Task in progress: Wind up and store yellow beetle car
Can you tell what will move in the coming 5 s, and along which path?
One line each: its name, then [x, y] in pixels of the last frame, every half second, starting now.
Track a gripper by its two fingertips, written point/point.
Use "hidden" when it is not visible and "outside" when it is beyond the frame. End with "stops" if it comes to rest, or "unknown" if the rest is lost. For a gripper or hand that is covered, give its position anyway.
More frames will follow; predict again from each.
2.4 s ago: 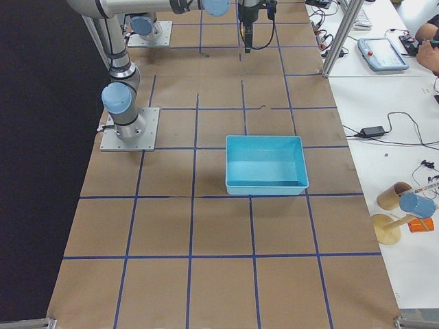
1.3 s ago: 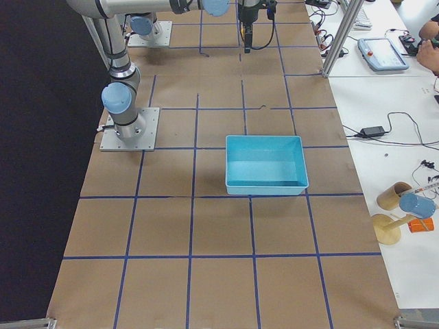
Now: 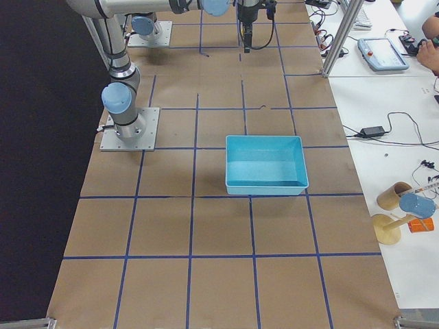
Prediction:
yellow beetle toy car: [244, 32] hidden hidden hidden hidden hidden hidden hidden hidden [253, 32] [253, 36]
robot's left gripper: [248, 7]/[234, 8] [252, 18]/[238, 18] [253, 23]/[239, 23] [252, 28]/[240, 28] [251, 32]/[240, 32] [250, 33]/[239, 33] [248, 34]/[240, 33] [248, 31]/[242, 31] [252, 27]/[246, 27] [255, 32]/[249, 32] [255, 40]/[249, 40]

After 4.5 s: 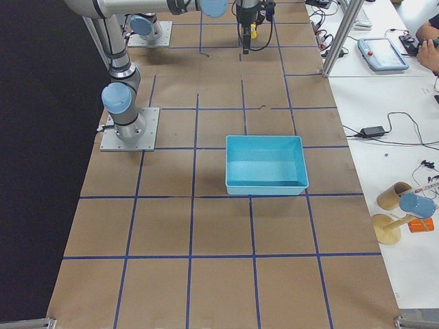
yellow beetle toy car: [253, 32] [253, 36] [253, 40] [252, 41] [252, 38] [252, 35] [251, 32] [251, 37] [251, 50] [253, 75] [257, 120]
robot's left gripper: [255, 32]/[249, 32] [255, 39]/[249, 40] [255, 41]/[249, 41] [254, 39]/[248, 39] [254, 37]/[248, 37] [253, 34]/[247, 34] [252, 31]/[247, 31] [252, 28]/[246, 28] [257, 20]/[248, 20] [257, 13]/[247, 14] [250, 7]/[241, 8]

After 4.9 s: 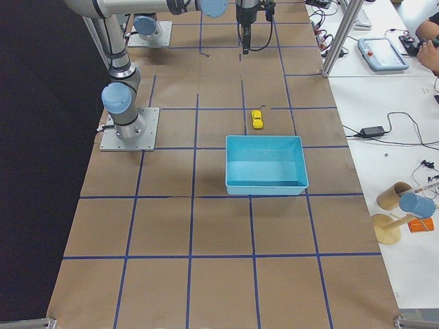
yellow beetle toy car: [257, 119] [258, 124] [259, 129] [259, 133] stops
robot's left gripper: [251, 9]/[242, 9] [248, 4]/[239, 6] outside/[240, 3] outside outside stops
robot's right gripper: [245, 40]/[246, 54] [245, 39]/[246, 54] [243, 41]/[248, 55] [241, 57]/[255, 67] [242, 75]/[261, 83] [249, 96]/[269, 99] [251, 116]/[270, 116] [250, 126]/[268, 125] [250, 131]/[268, 130] [252, 133]/[266, 132] [256, 133]/[264, 133]

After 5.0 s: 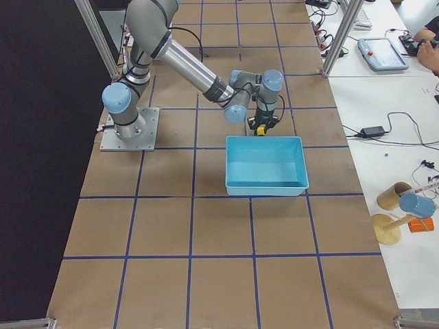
yellow beetle toy car: [261, 133] [268, 125] [276, 116] [270, 131] [261, 153] [256, 166] [255, 169] stops
robot's right gripper: [256, 133]/[265, 132] [266, 117]/[276, 117] [275, 108]/[285, 110] [274, 125]/[280, 132] [263, 154]/[265, 162] [260, 163]/[261, 171] [259, 162]/[260, 174] [260, 147]/[262, 166] [261, 96]/[264, 113] [254, 45]/[256, 58] [247, 41]/[248, 54]

